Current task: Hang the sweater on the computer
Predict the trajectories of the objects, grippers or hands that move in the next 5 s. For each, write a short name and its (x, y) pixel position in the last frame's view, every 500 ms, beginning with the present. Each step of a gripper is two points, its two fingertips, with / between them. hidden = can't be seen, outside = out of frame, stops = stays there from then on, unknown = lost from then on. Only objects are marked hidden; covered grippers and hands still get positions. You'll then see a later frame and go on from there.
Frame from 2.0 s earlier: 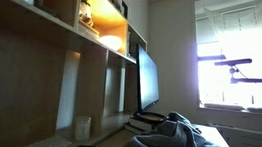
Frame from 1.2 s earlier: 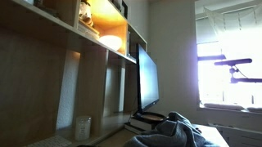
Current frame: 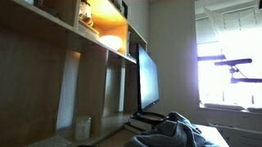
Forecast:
gripper: outside (247, 23)/outside (246, 26)/outside (215, 54)/(234, 56) (192, 69)/(216, 72) (179, 72)/(207, 74) (175, 76)/(204, 77) (175, 76)/(204, 77) (175, 77)/(205, 78) (170, 91)/(199, 92) (166, 101)/(193, 102)

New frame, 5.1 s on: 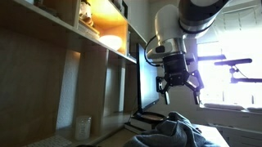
gripper: (168, 104)/(195, 104) (168, 109)/(194, 109) (168, 109)/(194, 108) (168, 109)/(194, 108) (161, 109)/(186, 110) (161, 111)/(186, 112) (161, 111)/(186, 112) (162, 113)/(187, 115) (168, 123)/(194, 124) (171, 132)/(197, 133) (171, 132)/(197, 133)

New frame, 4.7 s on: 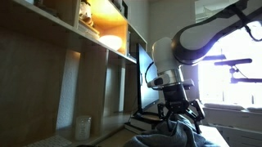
grey sweater: (172, 136) (172, 136) (172, 136) (172, 136) (172, 135) (171, 133) (169, 130) (168, 131) (168, 134) (167, 136) (167, 136)
gripper: (171, 132)/(197, 133) (171, 132)/(197, 133) (172, 134)/(197, 136) (180, 137)/(190, 138) (183, 137)/(184, 137) (174, 126)/(176, 126) (169, 105)/(171, 105) (168, 95)/(170, 95) (166, 74)/(168, 74) (172, 51)/(173, 51) (174, 51)/(175, 51)

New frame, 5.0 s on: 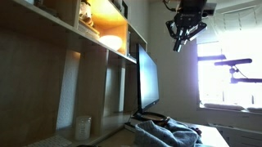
gripper: (174, 51)/(175, 51) (174, 51)/(175, 51) (174, 54)/(175, 54) (174, 69)/(175, 69) (168, 76)/(180, 79) (156, 73)/(186, 79) (155, 76)/(187, 81) (154, 85)/(183, 88) (153, 84)/(183, 87) (152, 91)/(183, 94) (148, 107)/(181, 109)

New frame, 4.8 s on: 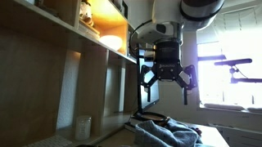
gripper: (149, 102)/(182, 104) (146, 110)/(178, 113) (144, 113)/(173, 116) (142, 116)/(172, 119) (142, 116)/(171, 119) (146, 128)/(177, 130) (153, 145)/(183, 145) outside outside/(183, 145) outside outside

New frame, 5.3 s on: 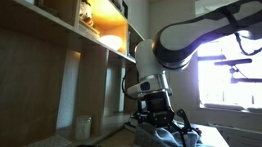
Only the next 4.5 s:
grey sweater: (167, 137) (166, 137) (165, 137) (163, 135) (159, 129) (154, 123) (151, 117) (158, 113) (161, 108) (163, 106)
gripper: outside outside outside (153, 142)/(156, 142) (134, 103)/(136, 103) (130, 85)/(132, 86) (134, 71)/(136, 72) (143, 59)/(144, 60) (149, 46)/(151, 47) (154, 41)/(155, 42)

